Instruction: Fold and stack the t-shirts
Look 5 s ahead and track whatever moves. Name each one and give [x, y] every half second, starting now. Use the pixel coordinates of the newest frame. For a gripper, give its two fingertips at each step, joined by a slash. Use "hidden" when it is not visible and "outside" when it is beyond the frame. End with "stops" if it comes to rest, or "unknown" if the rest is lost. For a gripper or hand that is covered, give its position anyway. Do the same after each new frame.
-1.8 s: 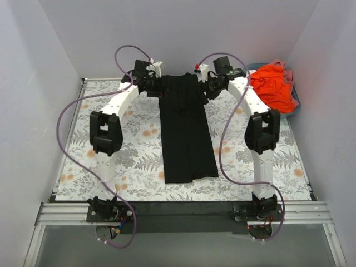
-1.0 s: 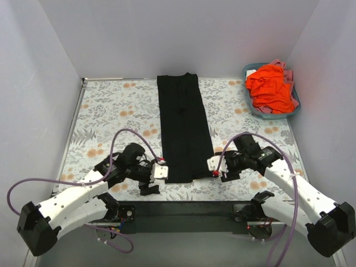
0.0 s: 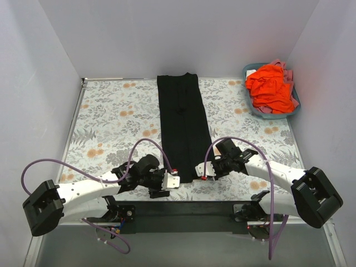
black t-shirt: [185, 130] [185, 130] [185, 130] [185, 130] [184, 125] [185, 118] [184, 114] stops
robot's left gripper: [166, 189]/[170, 199] [170, 187]/[172, 193] [170, 184]/[173, 191] [170, 186]/[170, 186] [174, 177]/[174, 177] [170, 138]/[170, 138] [168, 126]/[168, 126] [167, 124]/[167, 124] [162, 102]/[166, 103] [170, 117]/[173, 116] [172, 139]/[174, 137]
robot's right gripper: [212, 172]/[212, 171] [212, 171]/[212, 171] [212, 171]/[212, 171] [213, 172]/[213, 172] [210, 167]/[210, 167] [207, 133]/[207, 133] [204, 119]/[204, 119] [203, 118]/[203, 118] [206, 105]/[206, 98] [204, 124]/[204, 124] [204, 138]/[204, 138]

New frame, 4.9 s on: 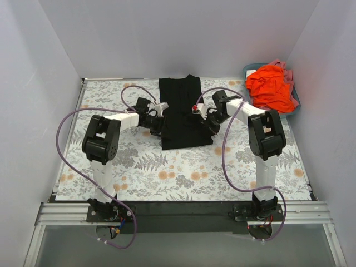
black t-shirt: [184, 114] [184, 120] [184, 122] [184, 122] [184, 122] [184, 113] [183, 119] [182, 137] [181, 138] [181, 140] [181, 156]
robot's left gripper: [172, 138]/[175, 136] [166, 149]/[170, 147] [156, 159]/[160, 162] [161, 159]/[164, 163] [161, 162]/[162, 165] [165, 133]/[165, 133] [161, 140]/[161, 140] [159, 135]/[159, 135] [162, 122]/[162, 122] [163, 127]/[163, 127] [161, 132]/[166, 133]
robot's right gripper: [205, 137]/[205, 137] [204, 152]/[206, 148] [209, 160]/[209, 152] [207, 157]/[206, 149] [205, 155]/[205, 155] [203, 130]/[203, 130] [208, 139]/[208, 139] [207, 137]/[207, 137] [203, 123]/[203, 123] [202, 127]/[202, 127] [204, 140]/[205, 136]

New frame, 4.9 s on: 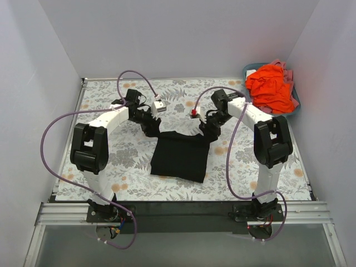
black t-shirt: [181, 156] [181, 156] [181, 156] [181, 157] [180, 156] [180, 154] [181, 153] [181, 151] [181, 151] [181, 151] [184, 148]
robot's left gripper: [160, 135]/[165, 137] [184, 135]/[188, 137] [185, 143]/[186, 144] [186, 141]/[186, 141] [185, 141]/[185, 141] [188, 131]/[188, 131] [186, 135]/[186, 136] [181, 117]/[185, 122] [165, 118]/[171, 116] [166, 125]/[172, 122] [170, 121]/[174, 118]
robot's right gripper: [204, 144]/[205, 139] [203, 119]/[204, 119] [202, 126]/[202, 125] [197, 126]/[197, 126] [185, 142]/[185, 143] [186, 147]/[187, 147] [190, 144]/[191, 144] [208, 130]/[213, 127] [209, 131]/[213, 129] [208, 142]/[212, 140] [210, 133]/[210, 133]

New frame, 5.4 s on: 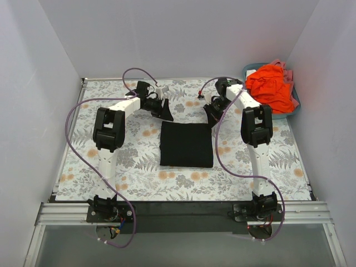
black t-shirt: [186, 145] [186, 145] [185, 137] [185, 137] [186, 138] [187, 138] [187, 139] [172, 131] [133, 122] [107, 117] [104, 115]
robot's left gripper: [172, 121]/[176, 117] [171, 123]/[172, 122] [165, 111]/[169, 106] [181, 151]/[185, 142] [173, 155]/[176, 144] [165, 122]/[174, 111] [190, 146]/[207, 144] [178, 142]/[194, 137] [125, 131]/[138, 121] [100, 123]/[114, 115] [95, 108]/[110, 99]
robot's right gripper: [209, 128]/[209, 128] [210, 128]/[210, 128] [210, 115]/[216, 111] [187, 154]/[190, 152] [196, 160]/[199, 163] [221, 142]/[228, 139] [234, 138]/[244, 136] [235, 140]/[245, 139] stops

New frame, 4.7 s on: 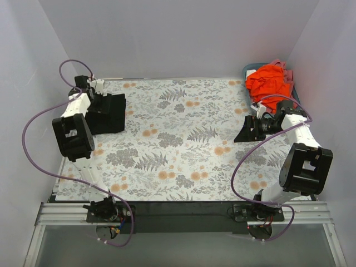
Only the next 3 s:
black t-shirt: [104, 115] [104, 115] [104, 115] [103, 109] [103, 99] [105, 92] [105, 91]
robot's left gripper: [97, 115]/[111, 107] [101, 128]/[115, 118] [103, 146]/[117, 135] [102, 132]/[115, 121] [100, 119]/[112, 110] [100, 112]/[112, 103] [100, 101]/[111, 88]
robot's right gripper: [234, 140]/[244, 140] [234, 139]/[244, 139] [234, 140]/[243, 139] [234, 140]/[244, 140] [235, 141]/[244, 140] [234, 141]/[244, 141] [239, 127]/[250, 125]

